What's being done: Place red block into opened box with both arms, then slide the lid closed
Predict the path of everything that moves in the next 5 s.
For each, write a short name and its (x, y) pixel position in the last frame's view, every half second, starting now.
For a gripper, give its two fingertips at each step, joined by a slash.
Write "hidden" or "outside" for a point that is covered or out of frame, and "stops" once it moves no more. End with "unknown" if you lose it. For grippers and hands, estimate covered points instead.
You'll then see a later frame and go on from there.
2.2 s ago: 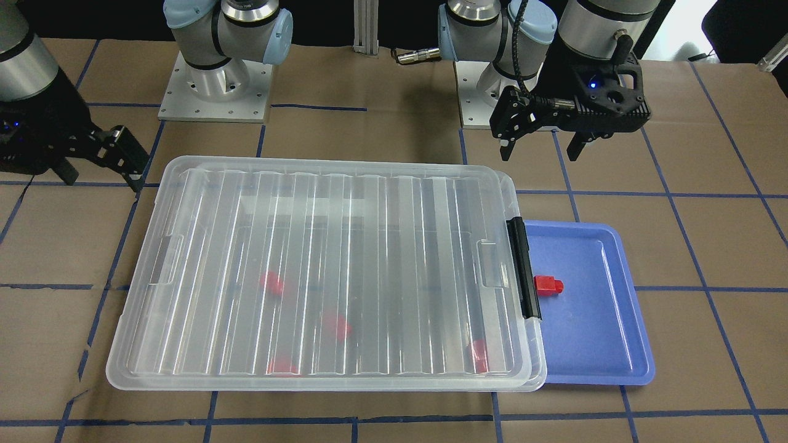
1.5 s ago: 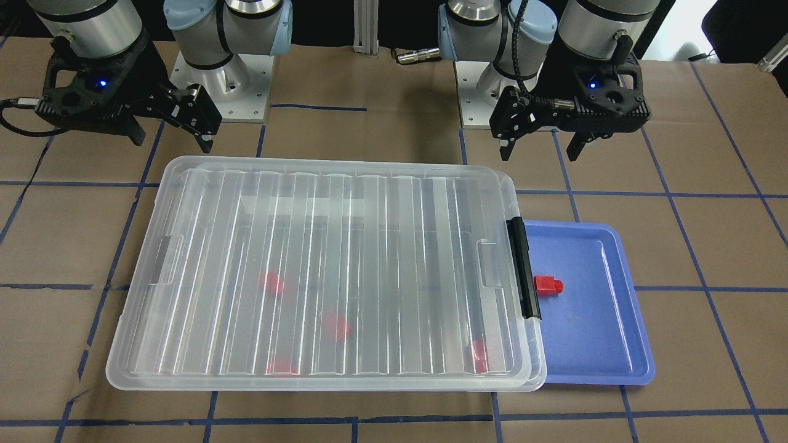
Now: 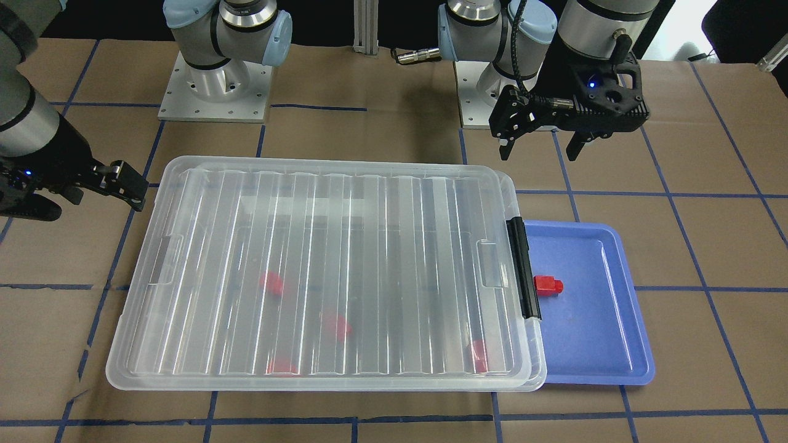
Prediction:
clear plastic lid: (331, 272) (331, 272) (326, 272) (311, 271) (296, 271) (255, 265) (213, 260) (202, 258) (193, 257) (185, 256) (182, 256)
red block: (548, 285) (548, 285) (548, 285) (548, 285) (548, 285) (548, 285) (548, 285) (547, 284) (546, 282) (546, 279) (544, 265)
robot's left gripper: (566, 157)/(505, 156) (568, 162)/(506, 153) (566, 177)/(514, 146) (567, 189)/(538, 145) (578, 219)/(562, 174) (565, 250)/(551, 209) (557, 282)/(543, 242) (553, 294)/(539, 254) (547, 297)/(536, 263) (543, 288)/(538, 273) (549, 279)/(544, 264)
robot's right gripper: (141, 205)/(84, 198) (156, 229)/(103, 223) (164, 233)/(112, 227) (160, 232)/(106, 231) (134, 231)/(77, 231) (93, 239)/(34, 239) (52, 234)/outside (37, 229)/outside (28, 223)/outside (23, 218)/outside (7, 219)/outside

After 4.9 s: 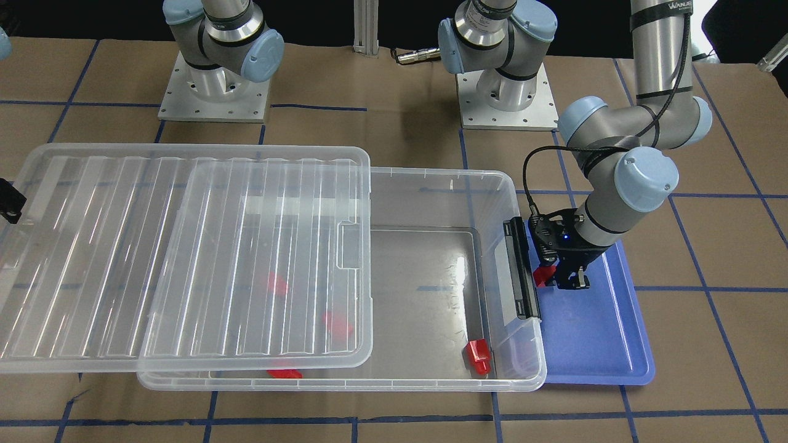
red block: (547, 273) (536, 242) (518, 227) (483, 246) (448, 264) (433, 279) (433, 288) stops
robot's left gripper: (547, 283)/(542, 268) (547, 255)/(542, 238) (514, 225)/(507, 207) (457, 236)/(452, 218) (435, 273)/(431, 257) (430, 291)/(427, 275) (431, 293)/(426, 272) (452, 260)/(438, 214) (496, 192)/(460, 151) (532, 164)/(472, 144) (540, 147)/(478, 147)
robot's right gripper: (13, 219)/outside outside outside (41, 174)/outside (161, 171)/(100, 153) (217, 166)/(157, 149) (217, 173)/(158, 156) (215, 174)/(156, 157) (185, 174)/(124, 159) (61, 170)/outside outside

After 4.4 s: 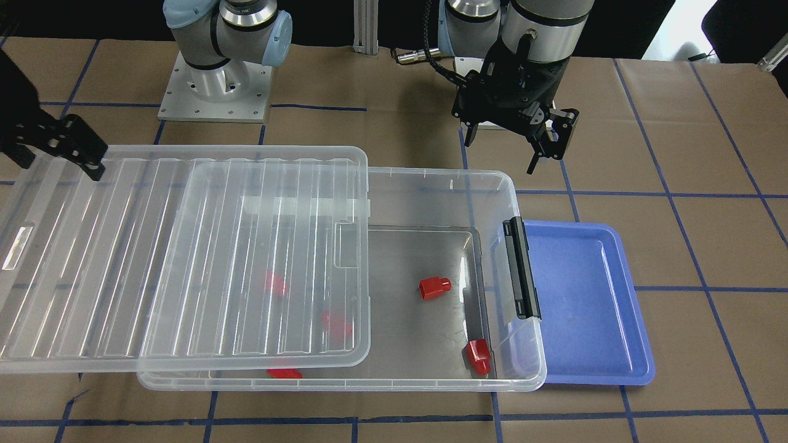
clear plastic lid: (180, 256) (179, 256) (178, 256) (177, 256) (177, 256) (176, 256) (184, 259) (196, 264) (216, 268) (236, 271) (255, 270)
robot's left gripper: (527, 170)/(471, 144) (538, 150)/(476, 147) (545, 145)/(484, 148) (554, 146)/(493, 148) (565, 146)/(503, 146) stops
robot's right gripper: (98, 174)/(33, 162) outside outside outside (11, 177)/outside (21, 178)/outside (28, 182)/outside (42, 187)/outside (60, 194)/(13, 187) (76, 199)/(27, 193) (88, 202)/(39, 196)

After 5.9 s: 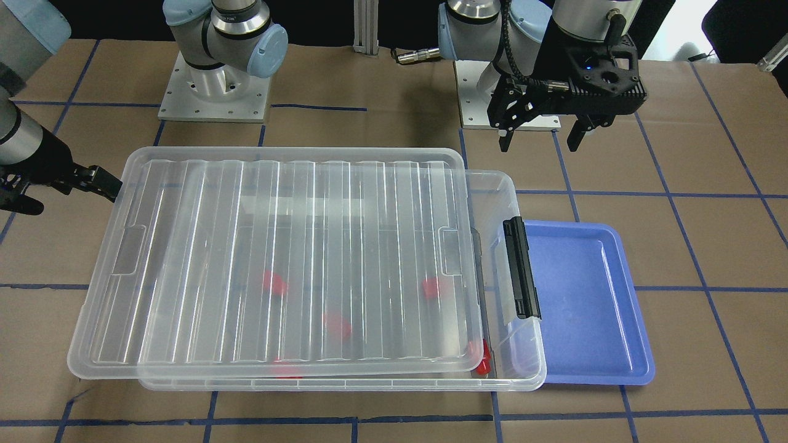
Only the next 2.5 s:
clear plastic lid: (284, 261) (289, 262) (308, 260) (313, 260) (318, 260) (322, 260)
robot's right gripper: (118, 199)/(71, 191) (126, 196)/(82, 186) (140, 199)/(97, 187) (152, 201)/(108, 189) (137, 202)/(89, 190) (124, 182)/(65, 172)

